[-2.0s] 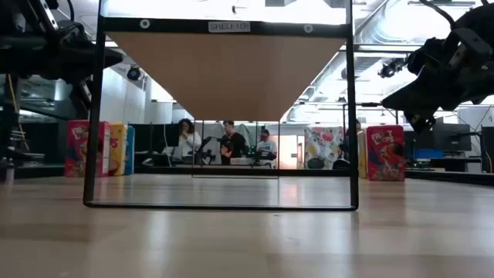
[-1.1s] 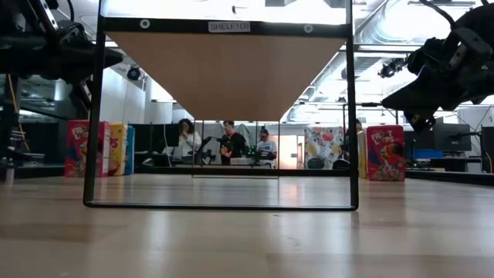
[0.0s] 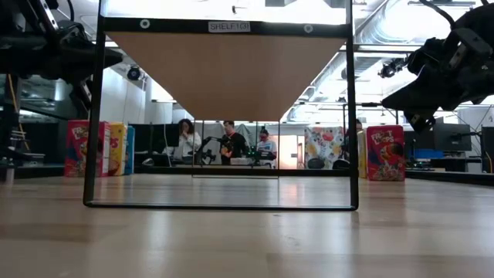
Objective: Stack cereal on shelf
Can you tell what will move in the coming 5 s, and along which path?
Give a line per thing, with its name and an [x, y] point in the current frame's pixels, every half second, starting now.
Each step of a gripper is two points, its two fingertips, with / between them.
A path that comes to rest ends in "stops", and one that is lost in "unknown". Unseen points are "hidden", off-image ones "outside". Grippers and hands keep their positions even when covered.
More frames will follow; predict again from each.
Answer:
robot's left gripper: [123, 47]/[123, 47] [123, 47]/[123, 47] [123, 47]/[123, 47] [123, 47]/[123, 47] [123, 47]/[123, 47] [132, 44]/[132, 44] [153, 10]/[154, 7] [112, 62]/[121, 60] [94, 89]/[103, 94] [95, 104]/[97, 109] [93, 107]/[91, 113]

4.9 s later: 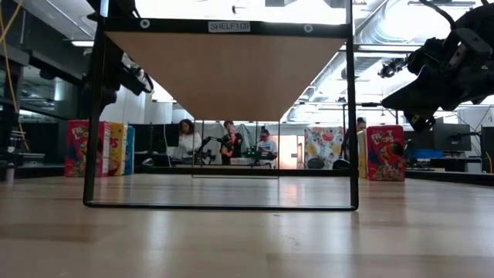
robot's left gripper: [96, 105]/[96, 113] [86, 109]/[86, 115] [91, 113]/[91, 117] [84, 113]/[83, 116] [90, 111]/[93, 112] [97, 107]/[101, 108] [102, 112]/[105, 113] [100, 108]/[102, 108] [93, 110]/[94, 111] [99, 113]/[100, 115] [99, 102]/[101, 105]

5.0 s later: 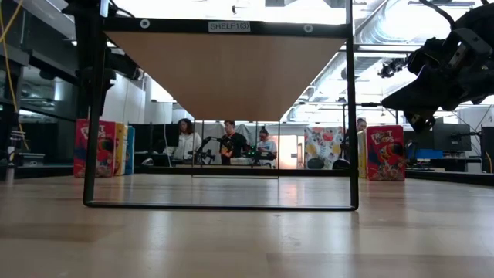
red Froot Loops box: [94, 148] [94, 148] [94, 148] [94, 148] [94, 148] [94, 148] [99, 135] hidden hidden hidden hidden
robot's left gripper: [99, 102]/[101, 105] [98, 99]/[102, 104] [104, 104]/[110, 106] [103, 115]/[107, 117] [98, 118]/[102, 119] [91, 126]/[94, 128] [95, 114]/[98, 113] [154, 43]/[157, 39] [201, 48]/[205, 46] [198, 54]/[202, 51] [199, 54]/[205, 51]

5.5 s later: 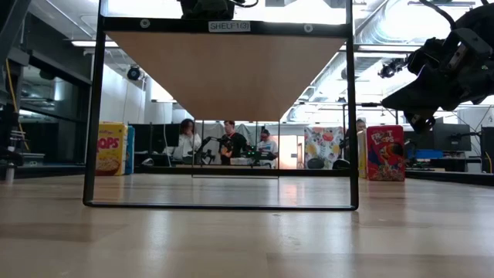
robot's left gripper: [205, 54]/[212, 50] [210, 33]/[216, 27] [196, 31]/[196, 31] [178, 65]/[178, 65] [196, 79]/[196, 79] [197, 81]/[197, 81] [191, 81]/[191, 81] [203, 52]/[203, 52] [217, 71]/[217, 71] [215, 77]/[215, 77] [214, 81]/[214, 81]

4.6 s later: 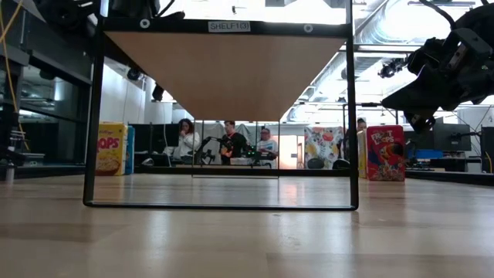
red Froot Loops box: [385, 153] [385, 153] [385, 153] [385, 153] [385, 153] [385, 153] [385, 153] [385, 153] [385, 153] [378, 153] [369, 152]
robot's left gripper: [215, 78]/[215, 78] [213, 82]/[213, 82] [212, 84]/[212, 84] [193, 27]/[193, 27] [171, 26]/[171, 26] [172, 31]/[172, 31] stops
robot's right gripper: [383, 104]/[383, 104] [383, 104]/[383, 104] [383, 104]/[383, 104] [383, 104]/[383, 104] [383, 104]/[383, 104] [373, 42]/[373, 42] [372, 55]/[374, 56] [378, 120]/[390, 116] [376, 130]/[387, 125] [363, 124]/[379, 126] [356, 113]/[369, 116]

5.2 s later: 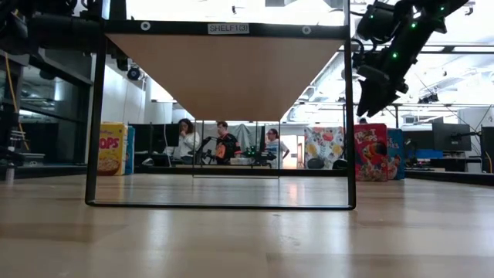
red Froot Loops box: [368, 152] [368, 152] [356, 125] [343, 99] hidden hidden hidden hidden hidden hidden hidden
robot's right gripper: [359, 114]/[368, 115] [362, 133]/[368, 130] [365, 139]/[369, 137] [352, 98]/[354, 100] [299, 24]/[300, 29] [266, 50]/[267, 51] [263, 60]/[265, 61] [262, 59]/[264, 60] [261, 49]/[262, 52] [258, 50]/[260, 54] [255, 39]/[257, 43]

